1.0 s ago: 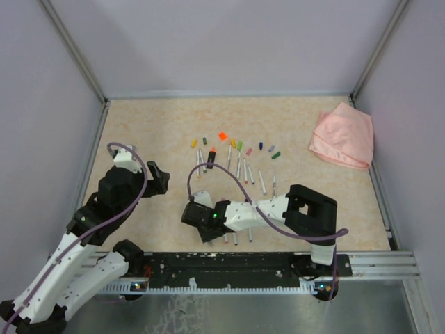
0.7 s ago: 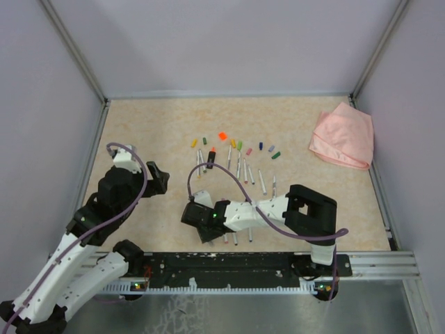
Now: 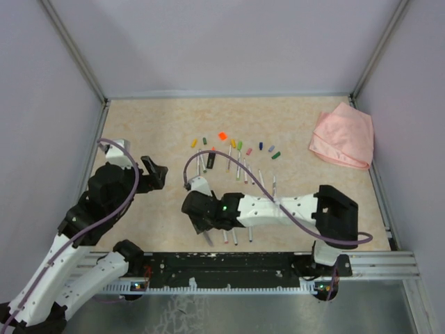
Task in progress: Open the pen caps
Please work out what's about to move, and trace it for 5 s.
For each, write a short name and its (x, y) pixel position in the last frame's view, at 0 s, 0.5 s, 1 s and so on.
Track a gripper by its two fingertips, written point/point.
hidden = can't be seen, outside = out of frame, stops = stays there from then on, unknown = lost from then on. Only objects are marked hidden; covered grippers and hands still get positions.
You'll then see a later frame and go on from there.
robot's left gripper: (144, 170)/(166, 168) (155, 160)/(179, 158) (150, 148)/(170, 140) (144, 114)/(165, 107) (141, 114)/(163, 109) (140, 119)/(163, 115) (141, 118)/(163, 115) (142, 119)/(164, 116) (144, 120)/(166, 117) stops
robot's right gripper: (197, 223)/(209, 217) (240, 173)/(262, 168) (280, 134)/(303, 137) (285, 110)/(309, 115) (292, 106)/(315, 114) (291, 108)/(314, 116) (291, 110)/(314, 117) (292, 112)/(315, 120) (293, 114)/(317, 123) stops

